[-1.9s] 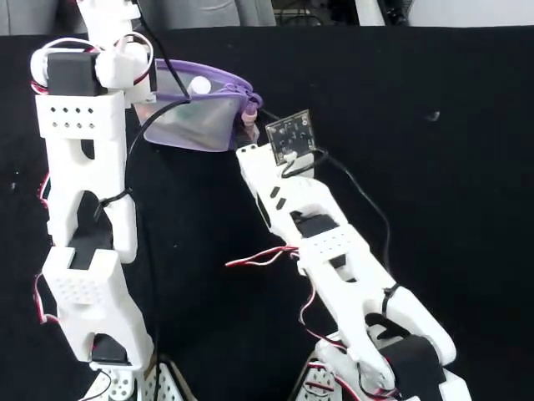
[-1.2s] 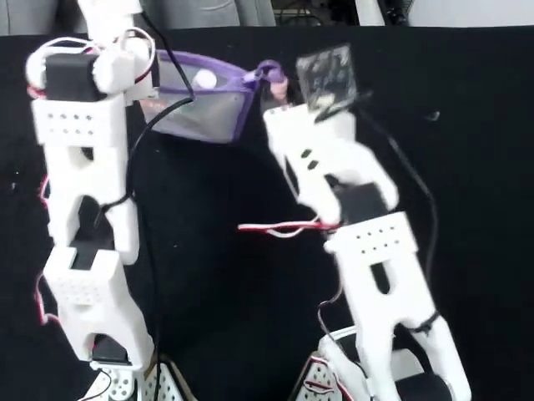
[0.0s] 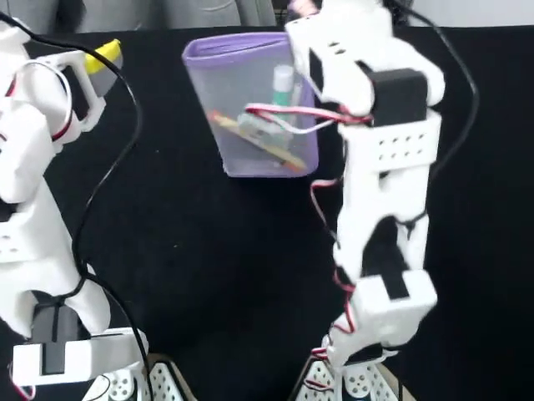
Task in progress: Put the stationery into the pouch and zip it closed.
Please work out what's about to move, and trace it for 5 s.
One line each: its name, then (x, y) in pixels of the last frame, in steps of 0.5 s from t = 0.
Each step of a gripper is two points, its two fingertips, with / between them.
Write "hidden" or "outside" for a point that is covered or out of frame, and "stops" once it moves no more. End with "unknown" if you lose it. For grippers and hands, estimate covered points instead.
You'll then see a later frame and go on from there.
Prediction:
translucent purple zipper pouch: (255, 106) (310, 89) (350, 84) (338, 96) (338, 113) (340, 123) (342, 132) (342, 114) (345, 110) (348, 112) (351, 112)
green and white glue stick: (281, 99) (332, 95) (348, 95) (327, 104) hidden hidden hidden hidden hidden hidden hidden
pale yellow pen: (259, 144) (294, 123) (314, 97) (311, 100) hidden hidden hidden hidden hidden hidden hidden
orange-capped marker: (256, 143) (290, 124) (312, 99) (313, 99) hidden hidden hidden hidden hidden hidden hidden
cream white pen: (295, 109) (324, 113) (340, 112) hidden hidden hidden hidden hidden hidden hidden hidden
pale teal eraser: (255, 126) (301, 109) (329, 89) hidden hidden hidden hidden hidden hidden hidden hidden
left gripper: (60, 52)/(118, 40) (133, 71)/(189, 70) (140, 74)/(196, 72) (188, 102)/(239, 109) (255, 132)/(291, 158) (281, 136)/(316, 164) (314, 142)/(344, 174) (317, 140)/(324, 148) (316, 140)/(321, 146) (317, 144)/(322, 150) (318, 147)/(324, 154)
right gripper: (302, 10)/(313, 7) (412, 20)/(421, 18) (404, 48)/(413, 46) (368, 68)/(377, 64) (340, 95)/(350, 90) (344, 118)/(353, 112) (347, 135)/(355, 129) (344, 140)/(352, 134) (373, 101)/(381, 96) (415, 70)/(423, 66) (453, 44)/(461, 40)

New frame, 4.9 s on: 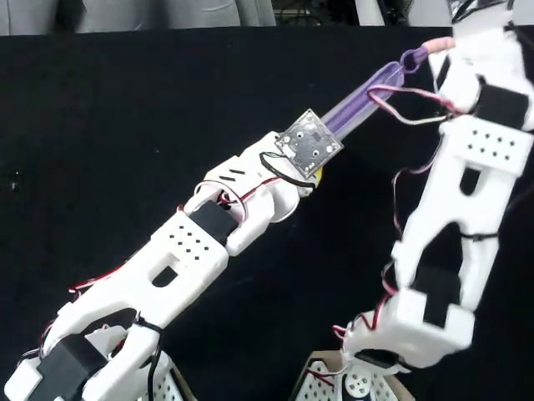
translucent purple zipper pouch: (350, 113) (355, 114) (359, 133) (364, 174) (358, 198) (317, 196) (279, 189) (286, 185) stops
green and white glue stick: hidden hidden hidden (349, 162) (353, 181) (318, 179) (284, 174) (290, 173) stops
pale yellow pen: hidden hidden hidden (327, 158) (329, 174) (300, 168) (271, 159) (275, 155) stops
orange-capped marker: hidden hidden hidden (329, 154) (332, 168) (304, 163) (276, 154) (279, 150) stops
cream white pen: hidden hidden hidden (325, 189) (325, 203) (288, 192) (252, 176) (256, 174) stops
pale teal eraser: hidden hidden hidden (315, 150) (315, 155) (296, 142) (276, 127) (274, 123) stops
left gripper: (318, 147)/(323, 154) (317, 146)/(328, 158) (290, 130)/(322, 161) (205, 92)/(251, 111) (147, 118)/(193, 127) (134, 147)/(178, 152) (133, 172)/(175, 176) (137, 186)/(172, 189) (139, 203)/(153, 204) (131, 226)/(139, 227) (121, 237)/(127, 238)
right gripper: (449, 46)/(457, 42) (466, 38)/(474, 35) (472, 50)/(481, 47) (458, 96)/(467, 93) (421, 160)/(430, 155) (361, 183)/(369, 178) (306, 193)/(320, 185) (304, 196)/(344, 173) (330, 218)/(363, 199) (346, 237)/(368, 229) (350, 233)/(364, 230)

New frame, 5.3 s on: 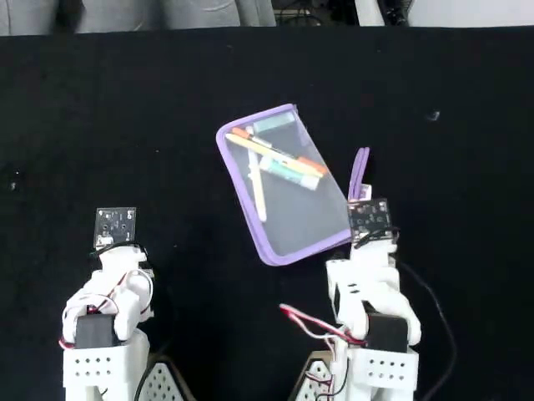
right gripper: (360, 232)/(369, 232) (370, 235)/(378, 235) (380, 237)/(387, 238) stops

